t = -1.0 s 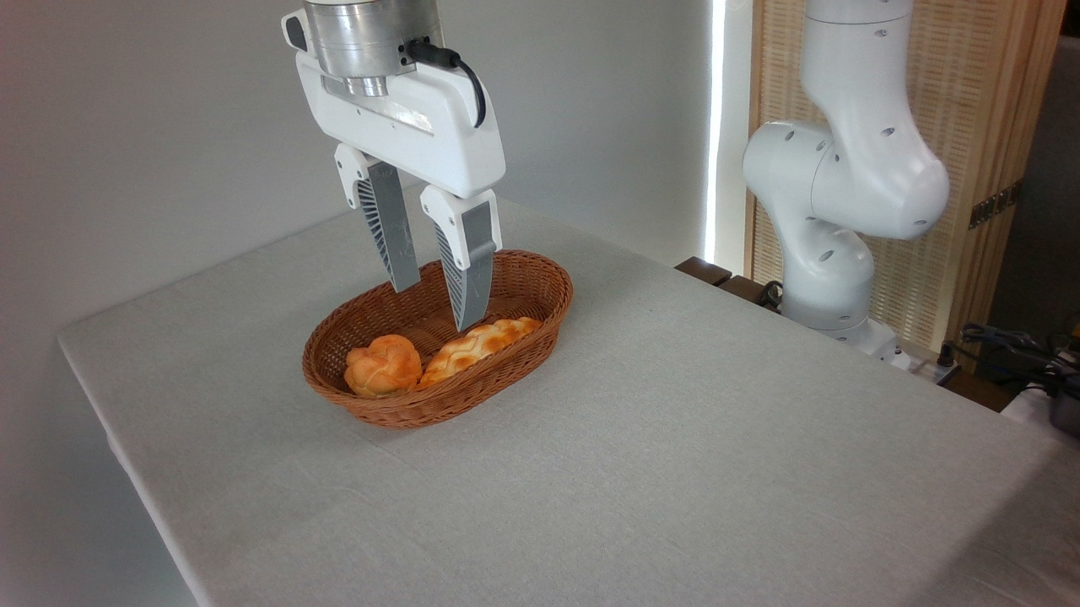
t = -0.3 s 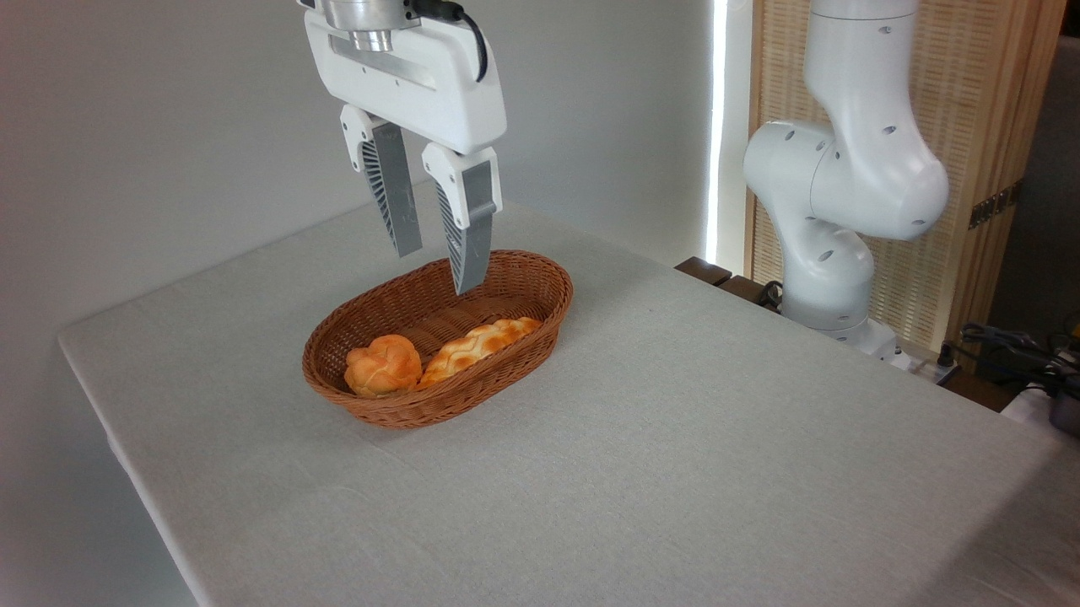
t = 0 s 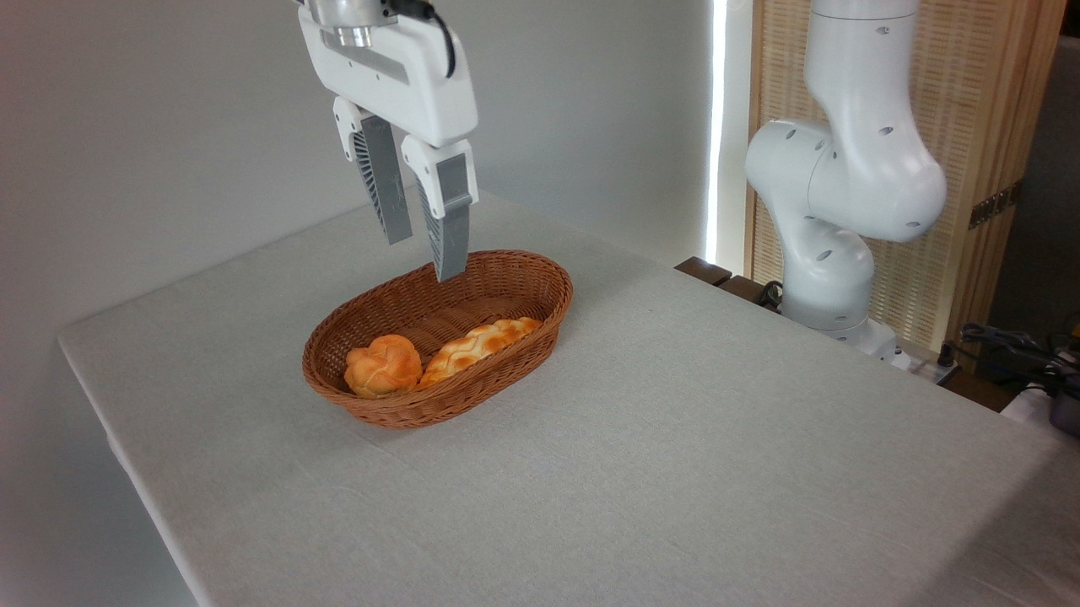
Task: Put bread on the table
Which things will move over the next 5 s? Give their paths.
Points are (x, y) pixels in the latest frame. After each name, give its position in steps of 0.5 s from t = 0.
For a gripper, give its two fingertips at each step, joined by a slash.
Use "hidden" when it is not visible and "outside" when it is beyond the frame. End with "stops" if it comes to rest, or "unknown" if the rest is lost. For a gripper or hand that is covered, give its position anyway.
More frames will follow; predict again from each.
round bread roll: (383, 368) (383, 368) (383, 368) (382, 370) (381, 371) (382, 358) (383, 330) (427, 386) (415, 450) (440, 487) (440, 487)
robot gripper: (398, 239)/(451, 277) (391, 283)/(429, 324) (381, 317)/(413, 359) (374, 340)/(404, 382) (372, 351)/(399, 390) (377, 354)/(394, 370) (380, 324)/(395, 337) (422, 376)/(437, 395) (413, 442)/(425, 464) (408, 403)/(438, 446) (423, 314)/(476, 357)

